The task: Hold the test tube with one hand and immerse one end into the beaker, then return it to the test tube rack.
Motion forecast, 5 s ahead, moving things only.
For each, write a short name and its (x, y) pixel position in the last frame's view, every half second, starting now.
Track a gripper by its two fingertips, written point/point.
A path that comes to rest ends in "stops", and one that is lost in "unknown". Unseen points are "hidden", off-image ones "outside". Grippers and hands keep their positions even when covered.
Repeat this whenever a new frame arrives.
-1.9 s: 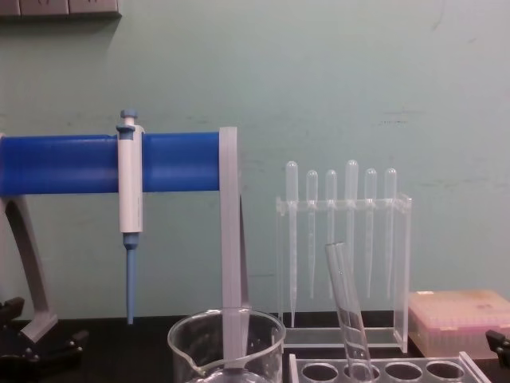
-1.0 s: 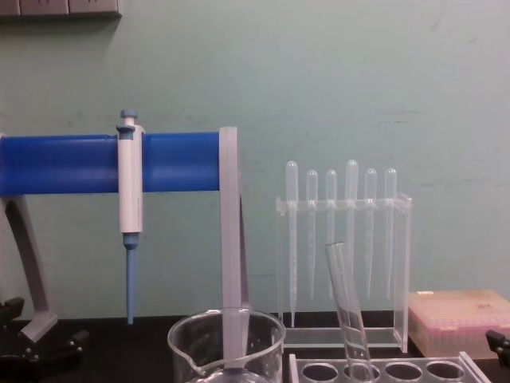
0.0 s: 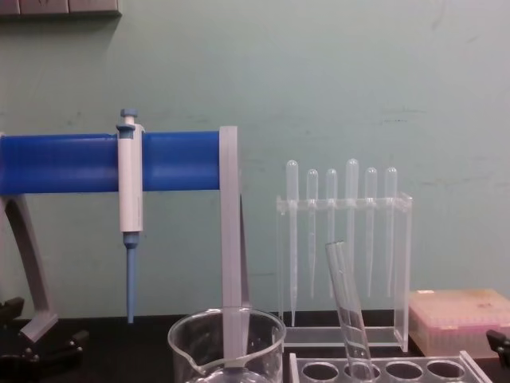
glass test tube: (356, 351) (356, 351) (356, 351) (356, 351) (357, 349) (358, 347) (362, 306) (369, 239) (372, 213) stops
robot's right gripper: (497, 339)/outside outside (419, 355)/(475, 303) (324, 324)/(380, 286) (313, 325)/(354, 298) (331, 320)/(347, 310) (346, 263)/(360, 257) (352, 181)/(367, 176) stops

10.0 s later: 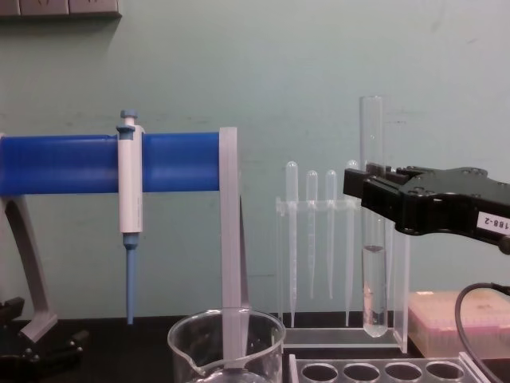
glass test tube: (373, 216) (373, 216) (373, 216) (373, 216) (373, 216) (373, 216) (373, 216) (373, 216) (373, 216) (314, 194) (238, 207)
robot's right gripper: (352, 183)/(367, 178) (352, 183)/(367, 178) (352, 183)/(367, 178) (352, 183)/(367, 178) (352, 183)/(367, 178) (352, 183)/(367, 178) (352, 183)/(367, 178) (352, 183)/(367, 178) (352, 183)/(367, 178) (292, 155)/(307, 151) (206, 172)/(222, 168)

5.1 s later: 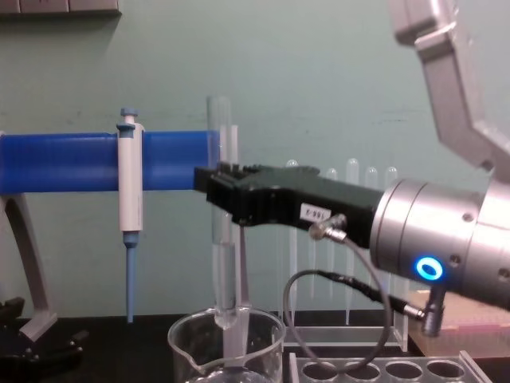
glass test tube: (222, 212) (222, 273) (223, 301) (224, 325) stops
robot's right gripper: (201, 183)/(217, 179) (202, 243)/(218, 237) (203, 277)/(219, 269) (203, 292)/(218, 284) stops

